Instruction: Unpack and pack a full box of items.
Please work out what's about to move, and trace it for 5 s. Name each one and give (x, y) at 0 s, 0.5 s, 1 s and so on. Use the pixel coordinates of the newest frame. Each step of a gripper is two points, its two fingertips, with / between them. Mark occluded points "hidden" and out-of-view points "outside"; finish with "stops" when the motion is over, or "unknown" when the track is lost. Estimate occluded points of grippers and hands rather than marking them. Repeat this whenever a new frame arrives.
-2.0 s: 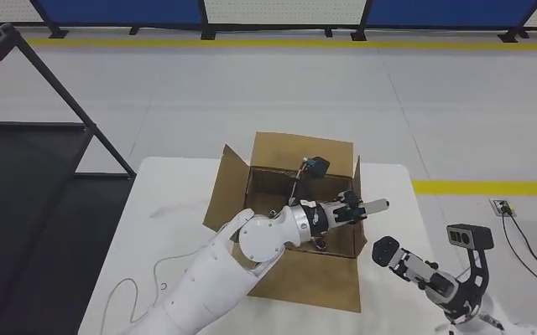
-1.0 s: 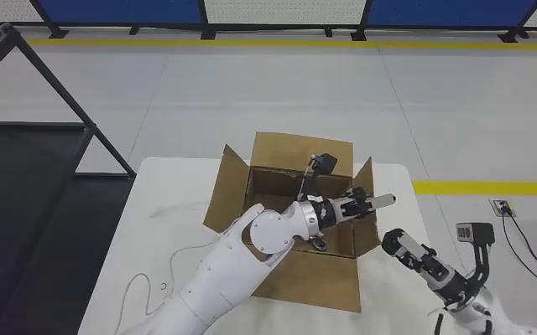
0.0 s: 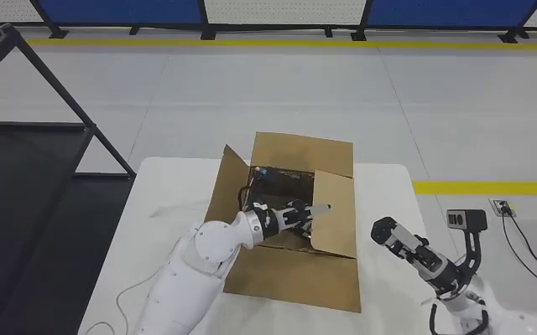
robot's left gripper: (302, 210)/(330, 206) (328, 208)/(360, 207) (358, 207)/(394, 213) (354, 203)/(389, 206) (375, 210)/(415, 211) (382, 209)/(421, 207) (358, 190)/(393, 192) (264, 181)/(291, 186) (209, 184)/(222, 190) (195, 183)/(203, 189) (113, 219)/(88, 225)
robot's right gripper: (396, 228)/(375, 224) (407, 235)/(383, 230) (448, 257)/(398, 240) (431, 261)/(392, 242) (403, 281)/(384, 254) (396, 259)/(394, 248) (390, 236)/(390, 235) (382, 226)/(384, 231) (370, 231)/(376, 239) (343, 236)/(355, 227) (267, 230)/(304, 210)

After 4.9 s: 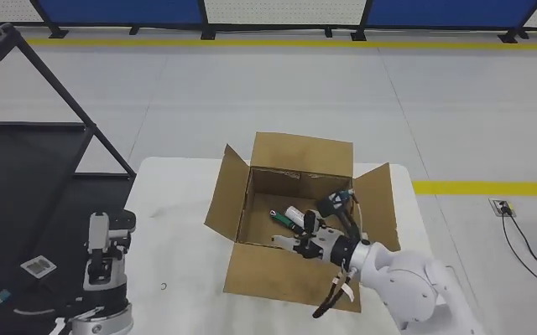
white bottle: (303, 221) (303, 221) (303, 221) (303, 220) (304, 219) (299, 211) (293, 204) (338, 198) (382, 214) (415, 234) (405, 227)
robot's left gripper: (118, 211)/(97, 217) (113, 220)/(88, 226) (106, 209)/(74, 210) (91, 215)/(35, 217) (95, 216)/(41, 218) stops
robot's right gripper: (273, 240)/(308, 217) (267, 228)/(304, 209) (272, 224)/(310, 201) (285, 224)/(323, 203) (293, 222)/(315, 210) (296, 219)/(306, 214) (286, 203)/(295, 198) (311, 197)/(324, 190) (418, 199)/(434, 201) (408, 230)/(420, 234) (400, 224)/(412, 228)

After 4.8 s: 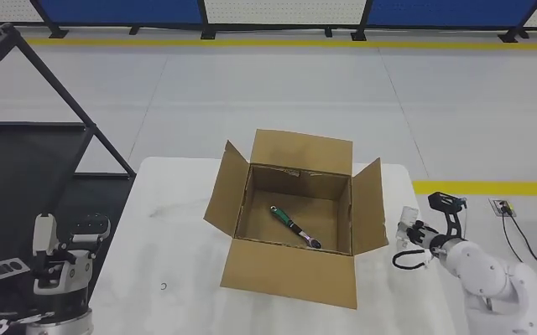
robot's right gripper: (400, 224)/(412, 228) (397, 226)/(410, 229) (398, 228)/(410, 231) (389, 226)/(418, 232) (395, 211)/(427, 219) (352, 206)/(407, 192) (284, 217)/(329, 186) (282, 226)/(319, 200) (284, 231)/(322, 211) (280, 231)/(318, 210) (283, 237)/(314, 214)

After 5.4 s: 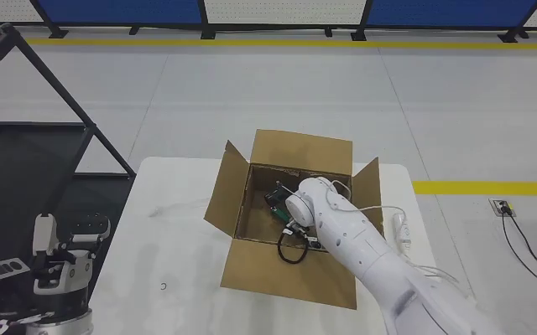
white bottle: (402, 229) (402, 229) (402, 229) (398, 229) (395, 229) (392, 229) (390, 229) hidden (390, 229) stops
green-handled ratchet wrench: (295, 227) (295, 227) (294, 226) (291, 225) (290, 218) (292, 208) (293, 198) (374, 186) (426, 224) (389, 242) (385, 248)
robot's right gripper: (290, 233)/(304, 222) (291, 234)/(301, 226) (293, 228)/(296, 226) (287, 224)/(289, 222) (284, 220)/(287, 218) (290, 216)/(293, 214) (289, 198)/(293, 196) (362, 186)/(366, 184) (418, 224)/(421, 224) (384, 243)/(387, 243) (380, 255)/(383, 255)

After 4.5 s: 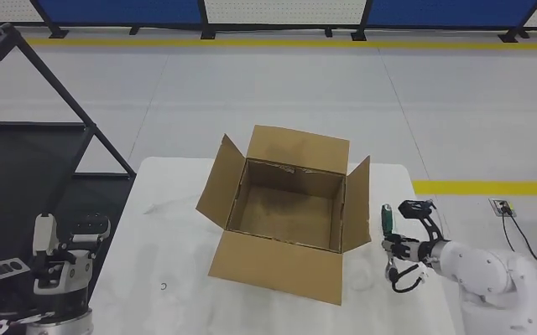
cardboard box: (286, 209) (286, 209) (286, 209) (286, 209) (286, 209) (286, 209) (286, 209) (286, 209) (277, 209) (272, 209) (272, 209)
green-handled ratchet wrench: (389, 242) (385, 248) (381, 255) stops
robot's left gripper: (95, 216)/(41, 218) (95, 216)/(41, 218) (95, 216)/(41, 218) (95, 216)/(41, 218) (91, 219)/(44, 223) (88, 227)/(44, 237) (58, 223)/outside (47, 231)/outside (40, 233)/outside (44, 233)/outside (74, 219)/(9, 229)
robot's right gripper: (384, 243)/(387, 243) (380, 255)/(383, 255) (371, 256)/(384, 256) (367, 247)/(396, 243) (376, 237)/(404, 222) (375, 218)/(398, 219) (370, 186)/(376, 200) (345, 190)/(345, 190) (331, 192)/(332, 192) (344, 178)/(347, 183) (378, 213)/(404, 221)

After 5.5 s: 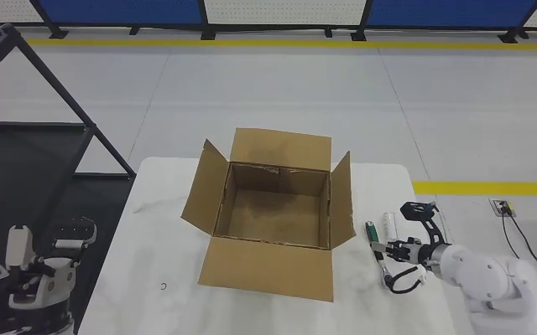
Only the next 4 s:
green-handled ratchet wrench: (381, 255) (381, 255) (381, 255) (381, 255) (384, 244) (389, 213) (331, 195) (272, 190) (271, 188)
robot's right gripper: (370, 245)/(411, 247) (365, 257)/(403, 252) (370, 256)/(392, 253) (370, 256)/(388, 254) (379, 248)/(381, 248) (398, 210)/(401, 209) (330, 197)/(333, 195) (275, 194)/(277, 192) (279, 197)/(281, 195)

